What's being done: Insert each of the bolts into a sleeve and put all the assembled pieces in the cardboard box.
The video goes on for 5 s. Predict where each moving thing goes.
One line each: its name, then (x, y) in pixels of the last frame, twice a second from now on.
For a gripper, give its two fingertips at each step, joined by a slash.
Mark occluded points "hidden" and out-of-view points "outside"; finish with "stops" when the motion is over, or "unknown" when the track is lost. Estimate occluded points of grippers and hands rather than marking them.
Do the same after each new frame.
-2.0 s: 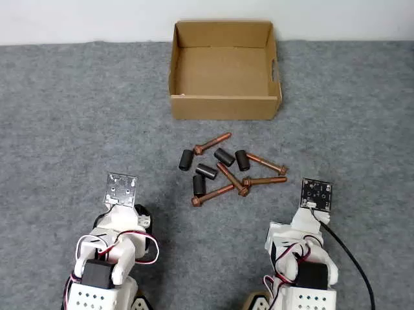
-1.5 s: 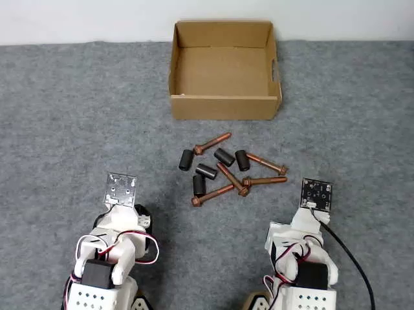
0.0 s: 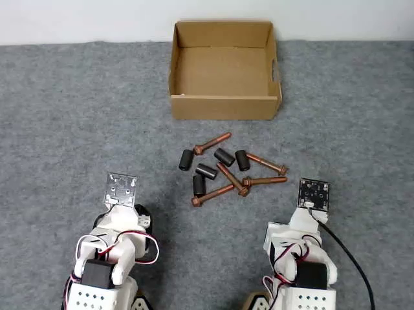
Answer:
black sleeve: (243, 160) (243, 160) (243, 160) (243, 160) (243, 160) (242, 161) (241, 164) (242, 166) (255, 167) (292, 185) hidden
right gripper: (283, 231)/(289, 232) (281, 219)/(288, 219) (280, 186)/(289, 185) (259, 172)/(274, 169) (239, 165)/(258, 161) (232, 166)/(252, 161) (231, 169)/(250, 164) (234, 169)/(251, 164) (248, 167)/(262, 164) (287, 184)/(300, 184) (316, 222)/(329, 227)

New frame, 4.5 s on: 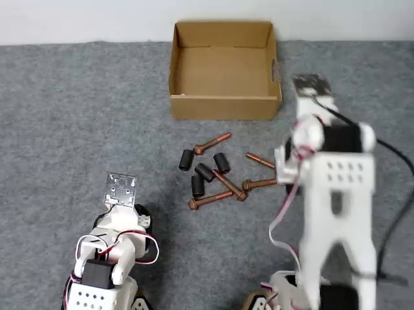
black sleeve: (292, 185) hidden hidden hidden (322, 216) stops
left gripper: (133, 216)/(140, 218) (133, 216)/(140, 218) (133, 216)/(140, 218) (135, 190)/(142, 190) (143, 169)/(149, 170) (172, 172)/(176, 180) (202, 174)/(203, 189) (223, 175)/(222, 193) (232, 174)/(230, 190) (238, 179)/(235, 188) (243, 174)/(242, 183)
right gripper: (287, 184)/(300, 184) (316, 222)/(329, 227) (314, 231)/(327, 236) (314, 220)/(327, 226) (314, 212)/(328, 218) stops

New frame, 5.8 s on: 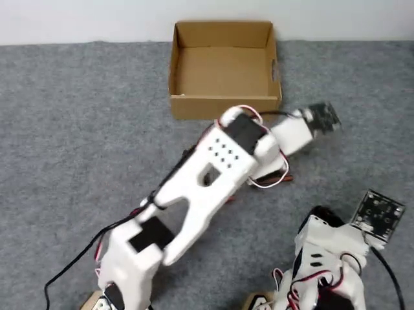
black sleeve: (322, 213) (285, 209) (241, 213) (218, 215) (215, 214) (215, 216) (214, 216) (220, 209) (255, 181) hidden hidden
copper bolt: hidden hidden (202, 169) (197, 178) (200, 185) (207, 199) (211, 210) (221, 207) (255, 179) (244, 107) (239, 72)
left gripper: (250, 166)/(252, 174) (223, 171)/(230, 176) (198, 163)/(209, 166) (190, 168)/(204, 170) (190, 174)/(204, 176) (197, 189)/(211, 191) (191, 202)/(208, 210) (174, 198)/(197, 216) (108, 181)/(117, 180) (119, 189)/(126, 189) (120, 190)/(127, 191)
right gripper: (315, 209)/(329, 212) (277, 205)/(293, 206) (233, 212)/(248, 207) (209, 215)/(224, 207) (206, 214)/(220, 204) (206, 216)/(220, 204) (208, 215)/(222, 203) (214, 209)/(228, 197) (246, 177)/(263, 176) (234, 108)/(250, 107) (229, 74)/(246, 72)

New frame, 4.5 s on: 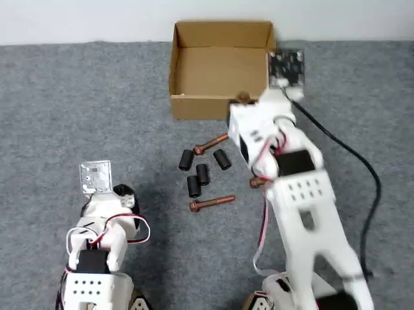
black sleeve: (222, 160) (222, 160) (222, 160) (222, 160) (222, 160) (222, 160) (222, 160) (224, 156) (224, 148) hidden hidden
copper bolt: (244, 107) (239, 72) hidden hidden hidden (241, 98) (241, 98) (241, 98) hidden (241, 98) (241, 98)
right gripper: (234, 108)/(250, 107) (229, 74)/(246, 72) (233, 73)/(251, 71) (237, 86)/(257, 84) (230, 114)/(250, 108) (219, 151)/(237, 141) (216, 168)/(232, 156) (218, 164)/(231, 154) (218, 153)/(232, 147) (268, 176)/(282, 178) (313, 203)/(325, 211)

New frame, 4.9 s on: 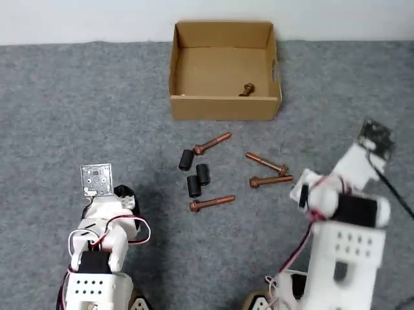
copper bolt: (270, 180) (270, 180) (270, 180) (270, 180) (270, 180) (271, 181) (273, 187) (275, 192) (277, 196) stops
left gripper: (120, 190)/(127, 191) (123, 189)/(131, 189) (139, 174)/(160, 182) (196, 167)/(207, 183) (229, 155)/(233, 172) (251, 155)/(254, 173) (257, 161)/(257, 181) (263, 167)/(261, 188) (267, 170)/(265, 189) (268, 167)/(267, 181) (267, 165)/(265, 177)
right gripper: (308, 201)/(320, 209) (334, 209)/(345, 219) (329, 212)/(342, 223) stops

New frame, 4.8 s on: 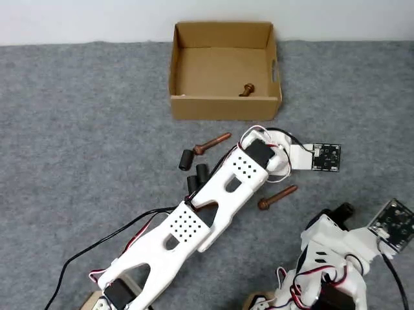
left gripper: (269, 165)/(268, 174) (265, 166)/(262, 180) (265, 163)/(262, 178) (264, 168)/(259, 188) (267, 168)/(263, 185) (265, 172)/(257, 190) (260, 170)/(255, 189) (256, 168)/(252, 188) (257, 167)/(254, 186) (262, 166)/(259, 184) (264, 168)/(261, 186)

